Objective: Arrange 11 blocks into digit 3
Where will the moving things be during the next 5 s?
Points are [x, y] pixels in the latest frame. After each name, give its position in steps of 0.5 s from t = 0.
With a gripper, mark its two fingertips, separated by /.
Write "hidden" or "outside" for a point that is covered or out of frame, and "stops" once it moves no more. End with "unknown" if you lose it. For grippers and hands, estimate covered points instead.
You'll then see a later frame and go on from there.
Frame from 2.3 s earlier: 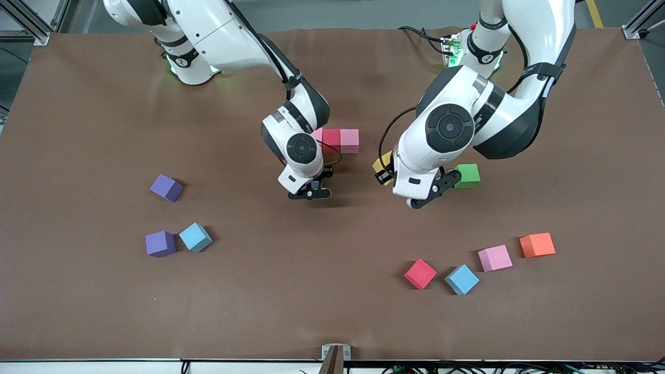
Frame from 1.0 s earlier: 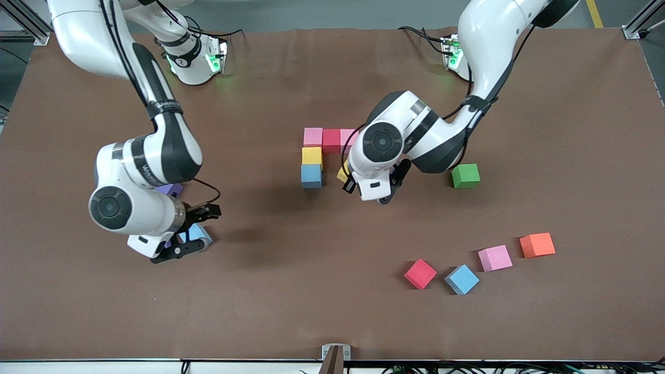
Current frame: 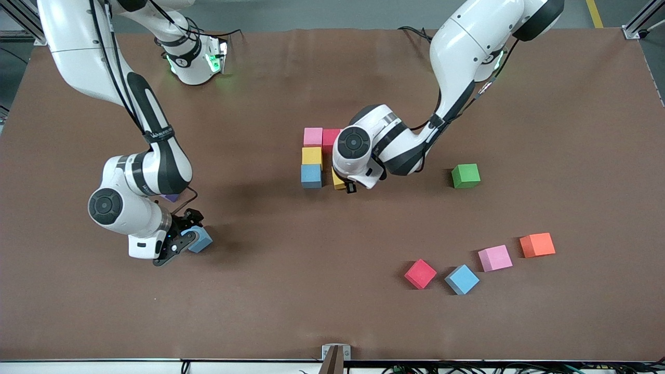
light blue block: [196, 238] [196, 240] [196, 244] [207, 245] [237, 239] [266, 233] [287, 225] [299, 218] [305, 212] [307, 205] [309, 202]
robot's left gripper: [347, 184]/[344, 169] [343, 184]/[341, 170] [337, 185]/[335, 171] [337, 186]/[336, 171] [332, 182]/[332, 168] [332, 184]/[333, 165] [337, 187]/[337, 161] [365, 193]/[370, 164] [402, 225]/[417, 198] [429, 255]/[453, 238] [422, 270]/[444, 253]
robot's right gripper: [175, 244]/[199, 226] [179, 248]/[202, 229] [184, 247]/[202, 233] [189, 254]/[203, 244] [222, 246]/[238, 241] [255, 236]/[271, 236] [282, 222]/[297, 223] [290, 215]/[305, 215] [297, 209]/[312, 208] [299, 203]/[314, 201] [301, 200]/[315, 199]

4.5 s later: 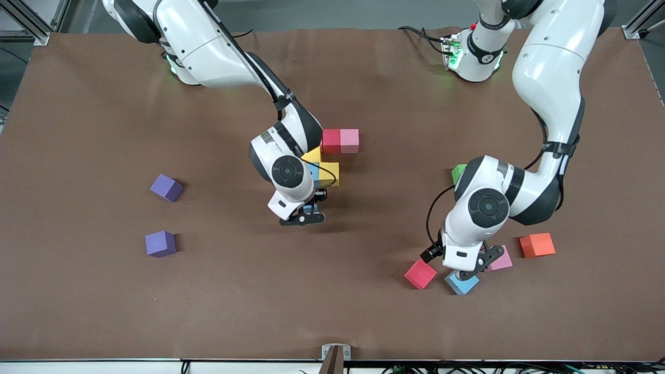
red block: [420, 274] [419, 274] [419, 274] [418, 273] [412, 267] [395, 242] [381, 220] [369, 202] [357, 183] [352, 177] [351, 176]
purple block: [160, 244] [160, 244] [160, 244] [160, 244] [160, 244] [160, 244] [160, 244] [160, 244] [160, 244] [161, 244] [185, 244]
robot's left gripper: [429, 257]/[454, 240] [421, 271]/[444, 254] [417, 283]/[438, 266] [414, 290]/[432, 273] [411, 284]/[422, 272] [396, 257]/[403, 240] [380, 220]/[379, 202] [366, 196]/[365, 179] [359, 188]/[358, 171] stops
robot's right gripper: [299, 202]/[314, 201] [301, 200]/[316, 198] [301, 200]/[316, 198] [301, 200]/[316, 197] [293, 196]/[319, 192] [246, 206]/[277, 203] [157, 234]/[187, 229] [137, 250]/[166, 241] [143, 251]/[171, 241] [149, 246]/[172, 236] [158, 253]/[176, 245]

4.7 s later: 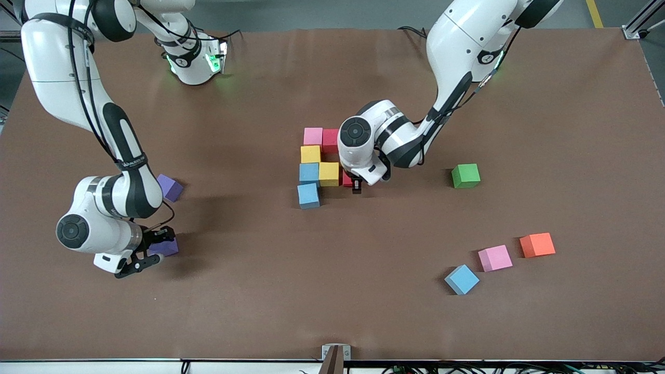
purple block: [162, 244] [206, 245] [249, 244] [283, 238] [295, 230] [306, 223] [307, 220] [308, 218] stops
robot's left gripper: [357, 185]/[356, 169] [354, 186]/[354, 169] [353, 183]/[353, 167] [353, 184]/[353, 167] [353, 187]/[353, 162] [356, 186]/[357, 161] [369, 191]/[371, 164] [407, 219]/[415, 191] [428, 241]/[446, 217] [464, 259]/[487, 239] [466, 281]/[488, 264]
robot's right gripper: [153, 246]/[170, 239] [179, 255]/[197, 248] [242, 240]/[261, 239] [278, 234]/[296, 234] [294, 227]/[312, 227] [298, 224]/[315, 223] [298, 219]/[316, 218] [299, 214]/[317, 213] stops

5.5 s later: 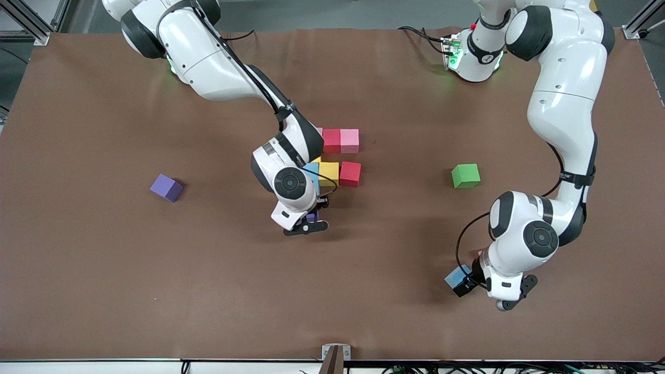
light blue block: [460, 278] [459, 279] [458, 279] [442, 272] [401, 252] [366, 232] [343, 216] [334, 209] stops
robot's left gripper: [459, 292]/[478, 273] [455, 294]/[469, 275] [458, 290]/[468, 277] [445, 289]/[453, 275] [403, 267]/[408, 250] [367, 243]/[367, 225] [342, 223]/[340, 206] [337, 217]/[335, 200] stops
robot's right gripper: [300, 211]/[317, 208] [296, 208]/[316, 204] [291, 205]/[319, 201] [259, 209]/[292, 207] [143, 187]/[182, 189] [57, 171]/[97, 175] [28, 171]/[69, 175] [66, 171]/[108, 175] [41, 174]/[82, 180] [28, 161]/[71, 164] [30, 146]/[73, 150]

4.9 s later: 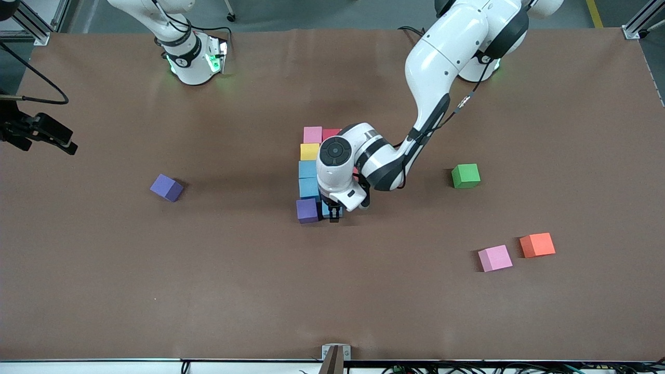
robot's left gripper: [333, 216]/[333, 200] [331, 217]/[331, 201] [330, 217]/[330, 201] [330, 217]/[329, 201] [329, 222]/[329, 199] [327, 225]/[326, 199] [336, 227]/[337, 199] [360, 239]/[364, 211] [387, 254]/[394, 225] [422, 268]/[433, 240] [445, 253]/[464, 230]
robot's right gripper: [31, 147]/[74, 151] [24, 142]/[68, 145] [15, 141]/[60, 144] [10, 140]/[55, 143] [14, 141]/[59, 144] [14, 142]/[59, 144] [16, 142]/[61, 144] [19, 143]/[64, 145] [16, 143]/[61, 145] stops

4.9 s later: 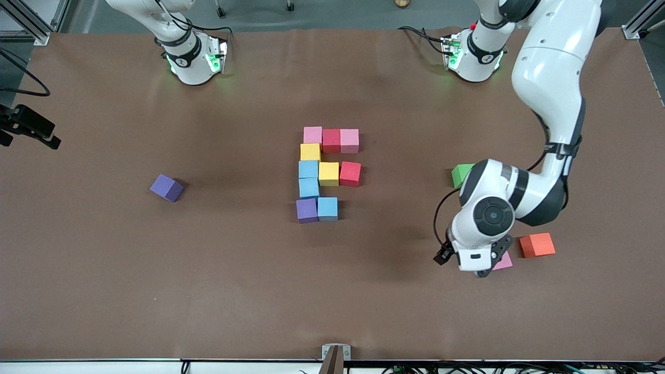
green block: [465, 176] [465, 176] [465, 176] [465, 176] [465, 176] [462, 176] [438, 194] [414, 212] [389, 217] [372, 216] [363, 215]
robot's left gripper: [441, 256]/[459, 232] [470, 224]/[494, 209] [473, 183]/[500, 179] [465, 180]/[492, 177] [456, 181]/[482, 178] [453, 183]/[474, 181] [454, 196]/[469, 192] [419, 223]/[431, 213] [389, 229]/[396, 214] [378, 227]/[381, 211] [368, 226]/[367, 209]

